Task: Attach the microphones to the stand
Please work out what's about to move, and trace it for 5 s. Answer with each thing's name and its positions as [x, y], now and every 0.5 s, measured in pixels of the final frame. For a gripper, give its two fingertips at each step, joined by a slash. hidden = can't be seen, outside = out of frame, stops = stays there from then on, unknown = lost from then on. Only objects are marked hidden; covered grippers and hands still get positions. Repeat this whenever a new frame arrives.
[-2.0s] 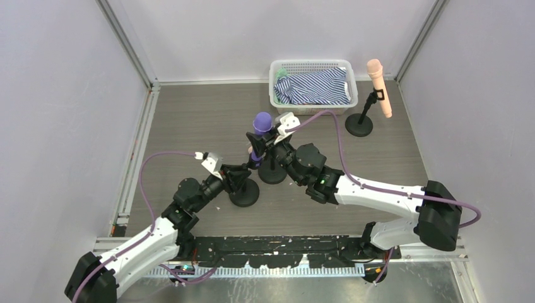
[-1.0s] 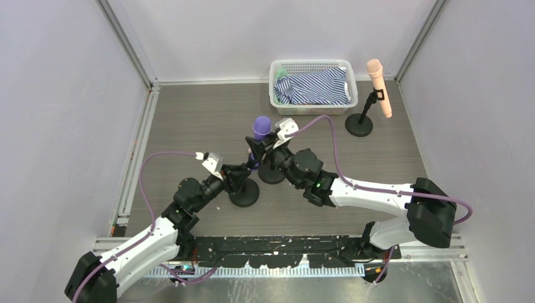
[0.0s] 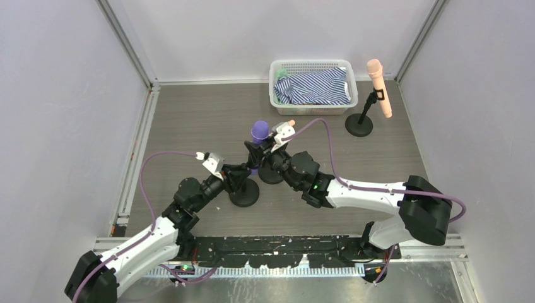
purple microphone: [257, 146] [257, 149] [257, 151] [256, 152] [255, 153] [255, 153] [252, 152] hidden [247, 158] [245, 161] [243, 164]
robot's left gripper: [245, 167]/[250, 171] [245, 167]/[250, 171] [245, 167]/[250, 171] [245, 167]/[250, 171] [245, 167]/[250, 171] [245, 167]/[250, 171] [246, 167]/[251, 171] [247, 168]/[252, 172] [248, 169]/[252, 173] [249, 171]/[253, 175] [240, 173]/[252, 184]
robot's right gripper: [247, 147]/[255, 141] [247, 149]/[256, 144] [247, 151]/[255, 145] [246, 153]/[254, 147] [246, 154]/[254, 148] [246, 154]/[254, 148] [244, 154]/[253, 147] [242, 156]/[249, 148] [243, 156]/[249, 147] [251, 170]/[265, 153] [274, 179]/[293, 166]

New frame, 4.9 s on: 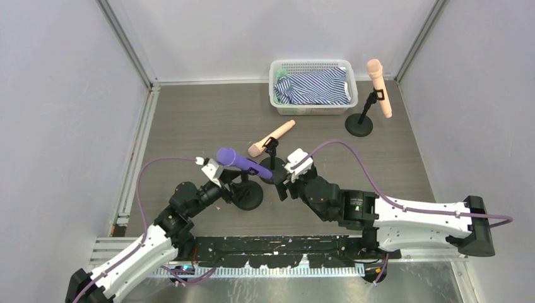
purple microphone: [243, 163] [242, 164] [242, 164] [243, 162] [246, 157] [238, 167] [250, 177] [297, 139] [353, 95] [402, 107] [412, 105]
black microphone stand: [247, 188] [247, 188] [247, 188] [247, 188] [246, 186] [243, 193] [255, 198] [294, 169] [339, 139] [372, 142] [382, 141]
robot's left gripper: [241, 172]/[252, 182] [228, 176]/[244, 188] [202, 175]/[222, 180] [192, 174]/[215, 180] stops
robot's right gripper: [273, 177]/[292, 163] [275, 185]/[293, 177] [245, 198]/[261, 190] [238, 190]/[251, 183] [238, 185]/[245, 181] [240, 186]/[243, 183] [239, 202]/[243, 198] [292, 163]/[297, 161] [336, 133]/[341, 133] [374, 139]/[378, 141] [390, 140]/[394, 143]

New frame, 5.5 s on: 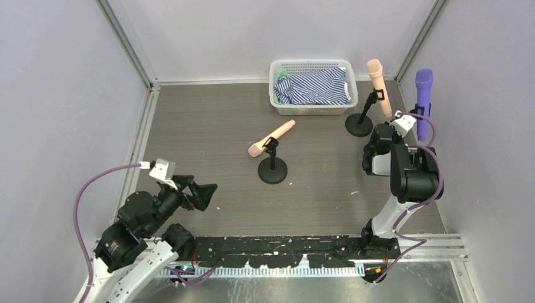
purple microphone: [424, 103] [425, 105] [426, 110] [417, 107] [417, 112] stops
robot's left gripper: [194, 176]/[216, 183] [195, 176]/[217, 183] [195, 176]/[217, 183] [195, 176]/[217, 183] [195, 176]/[217, 183] [196, 176]/[217, 183] [196, 176]/[218, 183] [197, 175]/[220, 182] [209, 169]/[233, 173] [216, 144]/[239, 144] [233, 134]/[252, 135]
robot's right gripper: [399, 129]/[402, 132] [399, 132]/[402, 135] [394, 137]/[397, 140] [392, 133]/[400, 141] [388, 130]/[400, 143] [383, 128]/[397, 144] [378, 134]/[392, 151] [357, 155]/[372, 172] [341, 163]/[357, 179] [334, 171]/[348, 186] [330, 172]/[345, 186]

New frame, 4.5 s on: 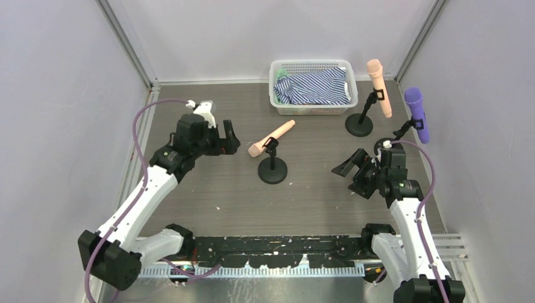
peach microphone: [271, 139] [271, 139] [271, 139] [271, 139] [271, 140] [261, 137] [238, 124] [244, 129] [266, 150] [274, 163] [274, 169]
robot's left gripper: [215, 143]/[239, 142] [234, 134]/[253, 134] [252, 128]/[269, 132] [258, 137]/[272, 145] [257, 144]/[265, 151] [249, 145]/[256, 151] [218, 128]/[229, 132] [226, 143]/[236, 148] [246, 159]/[254, 166] [255, 170]/[261, 177] [255, 173]/[261, 181]
robot's right gripper: [334, 171]/[348, 186] [330, 172]/[345, 186] [329, 173]/[343, 187] [328, 173]/[342, 187] [328, 173]/[341, 187] [329, 170]/[342, 183] [334, 152]/[347, 162] [290, 148]/[308, 133] [278, 170]/[285, 138] [279, 170]/[276, 144] [281, 167]/[279, 155]

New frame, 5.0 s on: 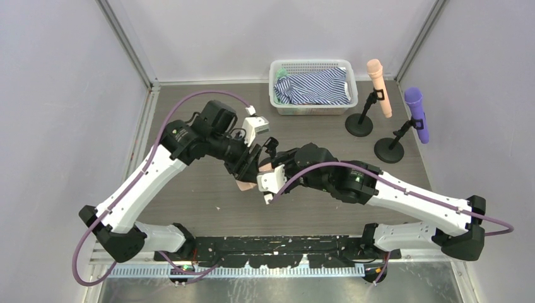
peach microphone: [274, 169] [275, 169] [273, 164] [273, 162] [271, 165] [270, 169] [269, 171] [283, 161] [284, 137] [280, 137] [278, 137]
robot's left gripper: [255, 173]/[261, 181] [257, 158]/[269, 174] [254, 147]/[269, 163] [258, 147]/[272, 158] [260, 145]/[269, 152] [259, 151]/[268, 159] [259, 151]/[268, 160] [250, 145]/[266, 162] [261, 153]/[273, 166] [267, 159]/[272, 165] [264, 160]/[270, 166]
robot's right gripper: [280, 166]/[278, 153] [282, 170]/[283, 158] [271, 175]/[277, 166] [265, 175]/[271, 166] [266, 176]/[272, 167] [260, 169]/[273, 154] [257, 169]/[263, 162] [275, 155]/[283, 152] [275, 128]/[281, 128] [272, 127]/[280, 128] [279, 123]/[290, 126]

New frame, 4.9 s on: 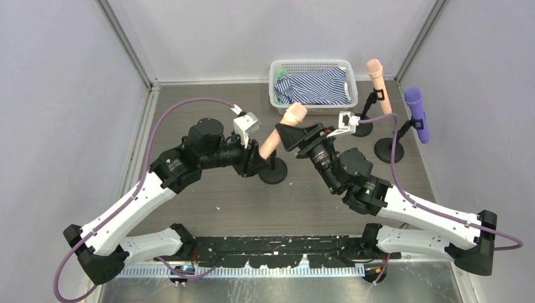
peach microphone: [278, 137] [278, 137] [289, 140] [331, 145] [346, 164] [344, 173] [345, 175] [349, 176] [352, 176] stops
robot's left gripper: [265, 159]/[270, 165] [263, 160]/[268, 166] [262, 160]/[268, 167] [241, 155]/[261, 159] [246, 148]/[269, 145] [249, 145]/[272, 141] [251, 139]/[273, 133] [254, 142]/[274, 132] [266, 148]/[279, 141] [268, 148]/[280, 143] [274, 155]/[285, 156]
robot's right gripper: [279, 124]/[290, 126] [272, 122]/[281, 125] [270, 127]/[276, 129] [325, 131]/[332, 132] [341, 154]/[350, 156] [337, 163]/[347, 165] [336, 165]/[346, 166] [343, 165]/[352, 167] [345, 166]/[355, 168] stops

